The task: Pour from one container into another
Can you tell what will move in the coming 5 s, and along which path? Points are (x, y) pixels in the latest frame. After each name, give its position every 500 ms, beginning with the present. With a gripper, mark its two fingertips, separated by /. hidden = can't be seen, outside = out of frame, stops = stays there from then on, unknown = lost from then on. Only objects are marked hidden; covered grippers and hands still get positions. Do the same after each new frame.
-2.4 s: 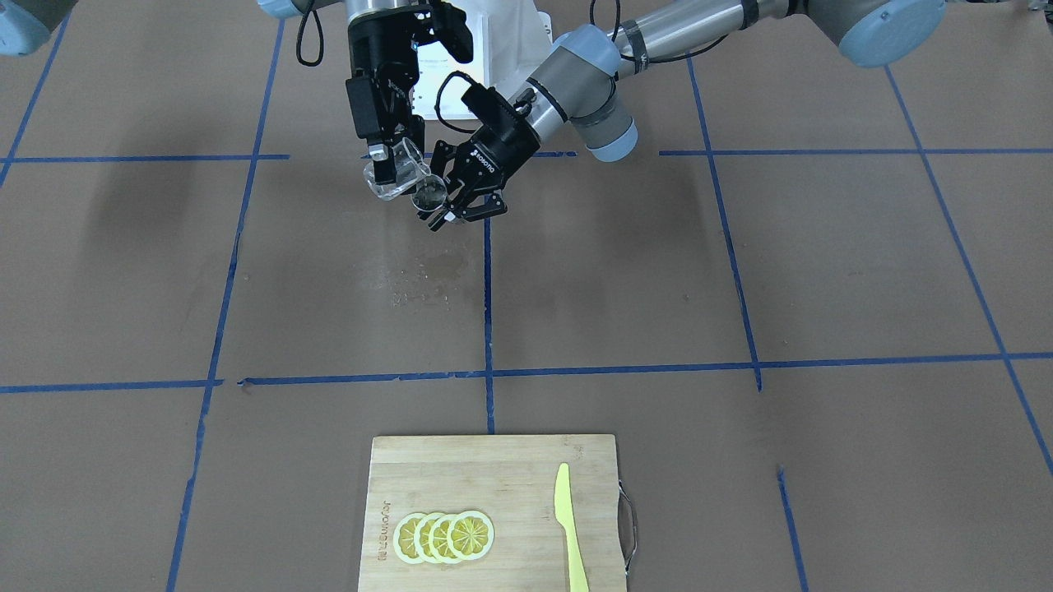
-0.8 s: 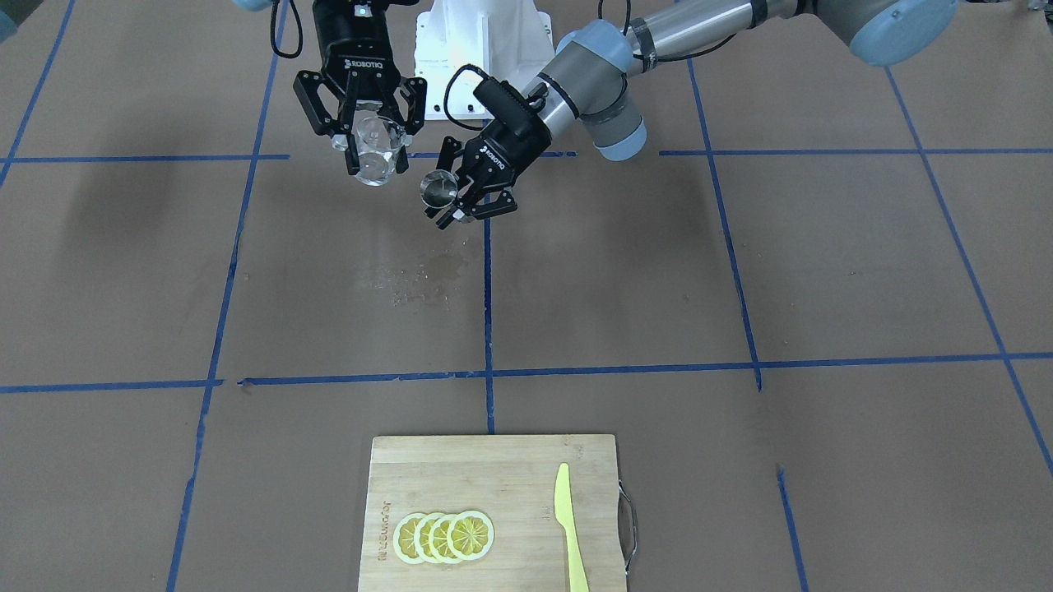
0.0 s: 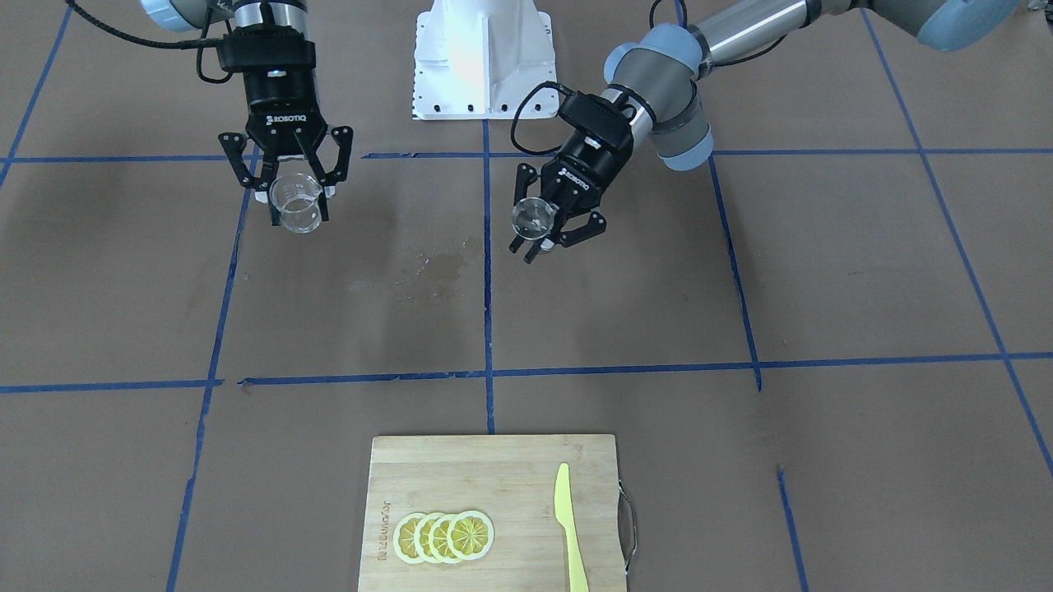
clear glass cup: (296, 202) (249, 227) (202, 252) (185, 256) (200, 237) (205, 235) (210, 233) (217, 223) stops
steel jigger: (535, 222) (631, 261) (727, 299) (796, 314) (836, 303) (889, 295) (913, 290) (894, 287) (868, 283) (841, 279) (811, 272)
robot's left gripper: (522, 260)/(510, 251) (622, 314)/(608, 308) (727, 354)/(711, 349) (792, 354)/(775, 350) (824, 340)/(808, 338) (896, 333)/(881, 333) (912, 332)/(899, 333) (896, 322)/(884, 324) (890, 315)/(879, 318) (850, 309)/(839, 311) (819, 302)/(807, 304)
robot's right gripper: (330, 217)/(287, 222) (252, 248)/(208, 248) (208, 278)/(166, 275) (196, 285)/(159, 280) (219, 259)/(183, 255) (217, 259)/(182, 255) (228, 255)/(195, 252) (236, 242)/(203, 240) stops

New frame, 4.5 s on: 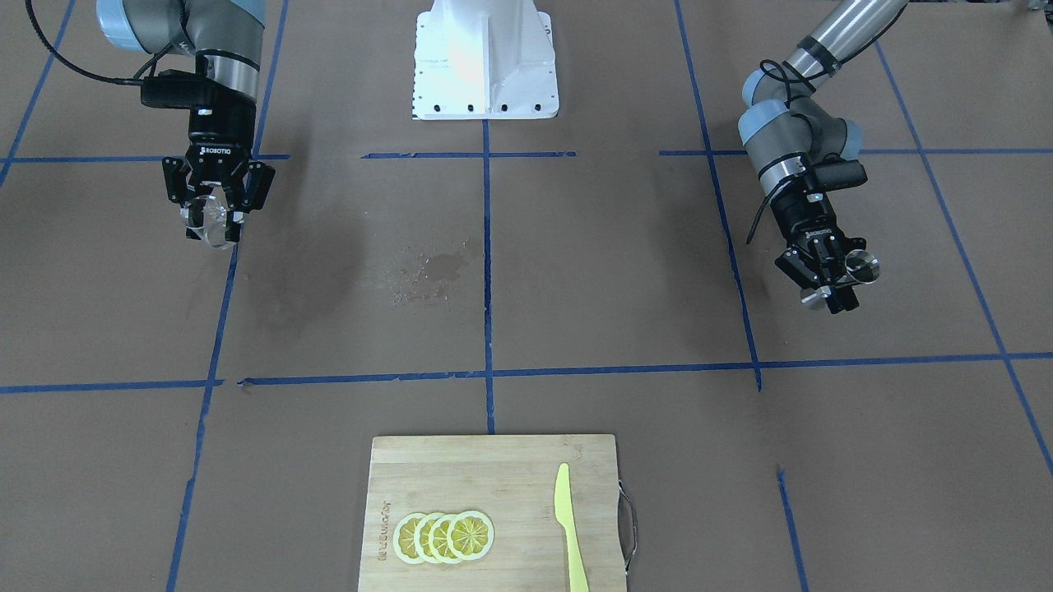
steel jigger: (842, 280) (813, 272) (802, 271) (793, 270) (785, 270) stops
robot's left gripper: (852, 309)/(841, 312) (821, 303)/(810, 305) (797, 302)/(785, 304) (790, 301)/(778, 303) (789, 301)/(777, 303) (791, 301)/(777, 303) (795, 300)/(773, 303) (800, 297)/(760, 303) (805, 289)/(751, 296) (808, 282)/(755, 287) (807, 269)/(754, 272)

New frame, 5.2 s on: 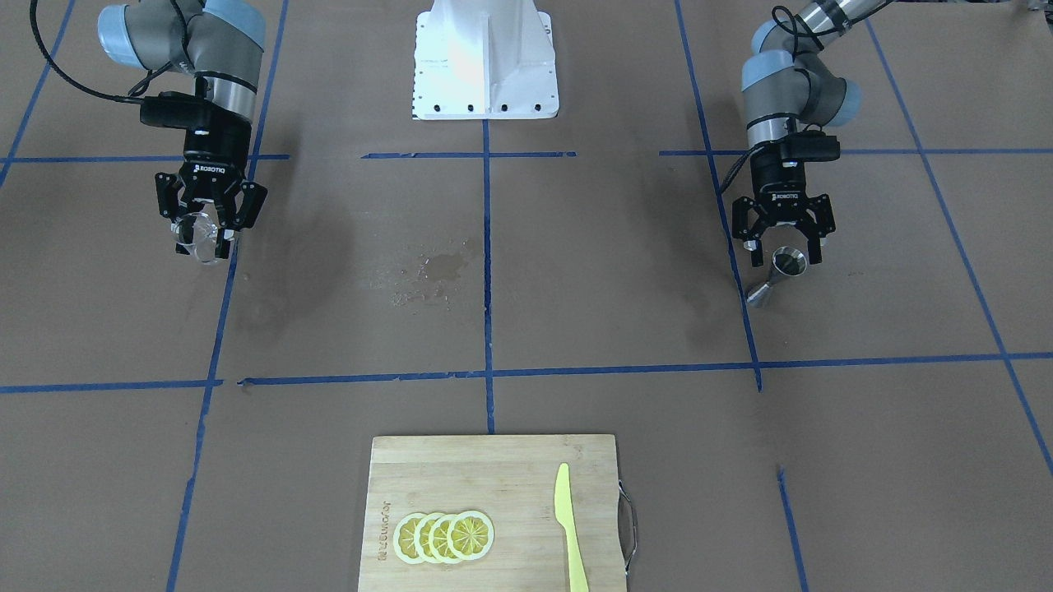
clear glass cup: (204, 237) (195, 244) (196, 248) (198, 251) stops
robot's left gripper: (813, 265)/(759, 267) (814, 253)/(761, 254) (804, 238)/(750, 237) (792, 229)/(739, 225) (795, 224)/(742, 220) (794, 222)/(740, 217) (791, 219)/(738, 214) (791, 215)/(738, 208) (785, 209)/(733, 201) (784, 178)/(732, 165) (757, 145)/(707, 124)
robot's right gripper: (221, 257)/(187, 254) (210, 269)/(177, 264) (211, 272)/(180, 268) (212, 273)/(180, 268) (214, 272)/(184, 268) (216, 272)/(187, 268) (222, 271)/(182, 266) (230, 262)/(175, 255) (229, 240)/(172, 234) (246, 217)/(191, 212) (234, 182)/(175, 178)

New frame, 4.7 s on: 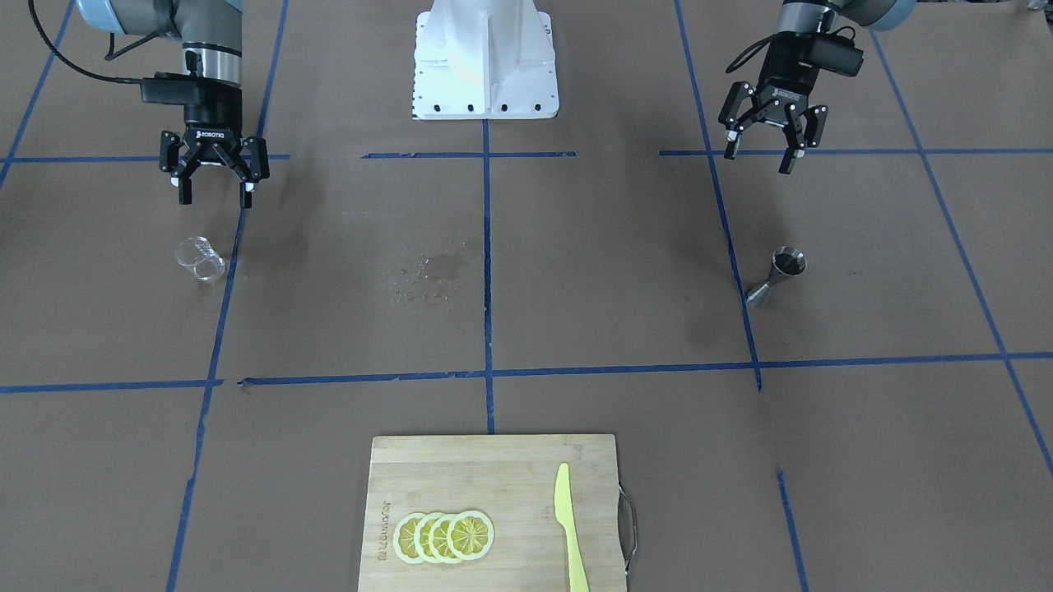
robot's left gripper: (770, 163)/(719, 146) (743, 128)/(693, 104) (717, 141)/(656, 113) (777, 172)/(705, 143) (971, 250)/(888, 224) outside/(1032, 255) outside outside outside outside outside
robot's right gripper: (241, 199)/(184, 195) (223, 175)/(161, 171) (180, 176)/(110, 172) (101, 163)/(22, 166) (19, 160)/outside outside outside outside outside outside outside

